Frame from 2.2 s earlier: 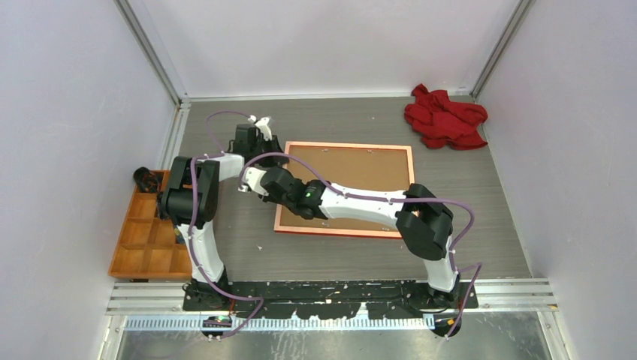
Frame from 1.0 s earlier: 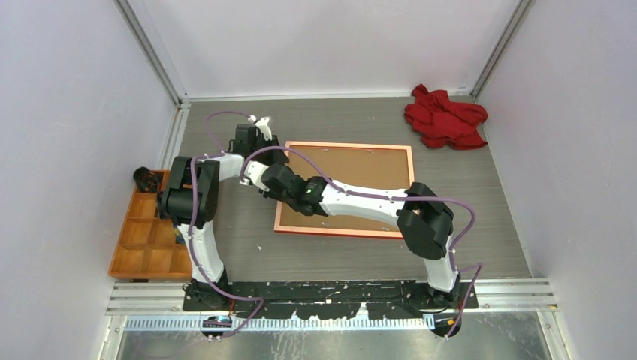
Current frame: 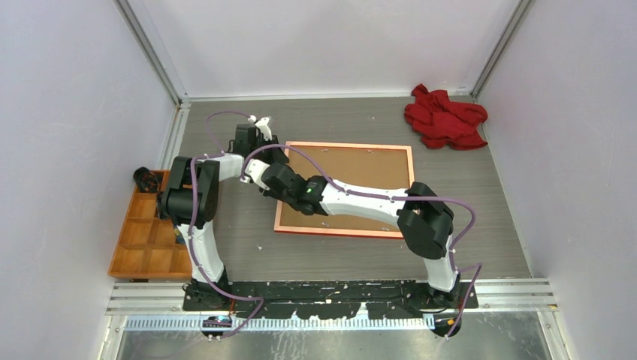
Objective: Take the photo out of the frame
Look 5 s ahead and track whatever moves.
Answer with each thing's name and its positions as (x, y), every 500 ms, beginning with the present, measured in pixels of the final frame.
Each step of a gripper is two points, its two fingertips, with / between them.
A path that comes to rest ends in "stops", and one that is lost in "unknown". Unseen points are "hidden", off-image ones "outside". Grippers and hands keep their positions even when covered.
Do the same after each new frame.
robot's right gripper: (284, 188)/(289, 179) (284, 187)/(289, 179) (285, 187)/(289, 178) (286, 185)/(291, 176) (286, 183)/(292, 175) (286, 182)/(293, 175) (287, 181)/(294, 174) (296, 183)/(303, 176) (299, 183)/(306, 176) (330, 158)/(338, 151) (403, 137)/(414, 134)

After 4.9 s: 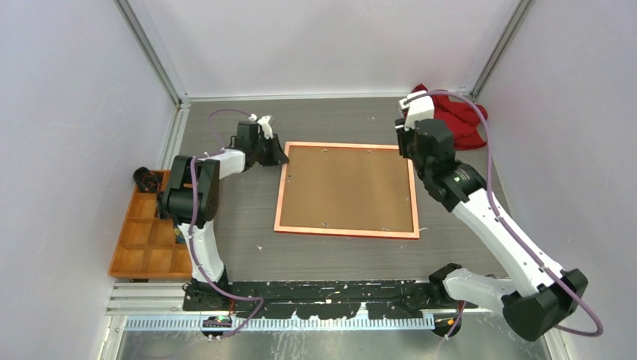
wooden picture frame: (347, 188) (328, 185) (328, 185) (328, 185) (328, 185) (328, 185) (328, 185) (328, 185) (329, 185) (331, 184) (335, 185)
robot's left gripper: (283, 160)/(286, 160) (263, 160)/(266, 159) (266, 146)/(273, 145) (299, 180)/(306, 196) (315, 217)/(313, 237) (317, 232)/(315, 247) (318, 226)/(317, 242) (318, 219)/(317, 235) (320, 222)/(320, 231) (329, 226)/(329, 230) (338, 229)/(339, 234)
robot's right gripper: (401, 134)/(412, 131) (402, 152)/(413, 150) (401, 162)/(411, 160) (402, 164)/(411, 162) (407, 163)/(417, 161) (407, 163)/(416, 161) (405, 164)/(415, 161) (404, 164)/(414, 162) (404, 165)/(413, 162) (407, 164)/(416, 162) (415, 162)/(425, 160)

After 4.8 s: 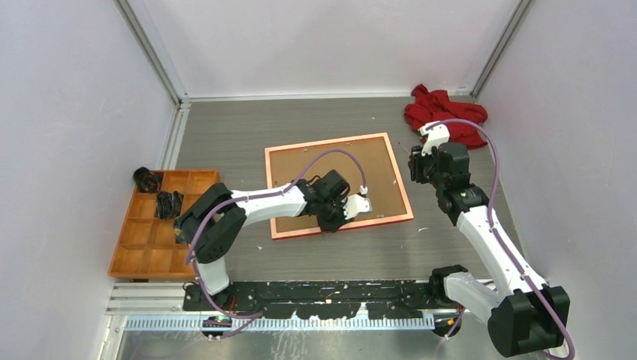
robot's left gripper: (336, 227)/(336, 231) (340, 194)/(344, 205) (310, 126)/(320, 136) (311, 135)/(320, 144) (315, 138)/(322, 148) (312, 141)/(319, 150) (311, 145)/(316, 150) (298, 153)/(302, 156) (296, 157)/(300, 159) stops
robot's right gripper: (411, 163)/(421, 161) (417, 162)/(427, 160) (419, 162)/(429, 160) (416, 162)/(426, 160) (415, 164)/(425, 162) (415, 164)/(424, 162) (411, 166)/(421, 164) (405, 175)/(415, 171) (405, 189)/(414, 184) stops

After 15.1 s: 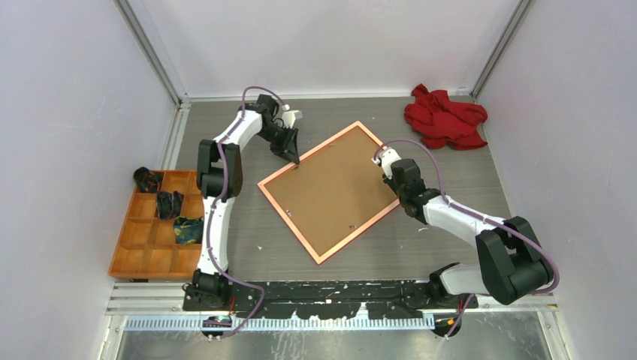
robot's left gripper: (295, 162)/(298, 162) (295, 162)/(298, 162) (295, 162)/(298, 162) (295, 162)/(298, 162) (294, 162)/(297, 162) (294, 162)/(297, 162) (294, 161)/(297, 162) (294, 162)/(301, 162) (292, 162)/(302, 163) (280, 154)/(297, 158) (261, 162)/(280, 175)
robot's right gripper: (403, 185)/(411, 180) (403, 184)/(411, 179) (403, 183)/(411, 178) (402, 182)/(410, 176) (399, 176)/(406, 170) (397, 174)/(404, 168) (410, 170)/(418, 165) (419, 170)/(429, 166) (420, 169)/(429, 165) (425, 171)/(434, 168) (428, 172)/(437, 169)

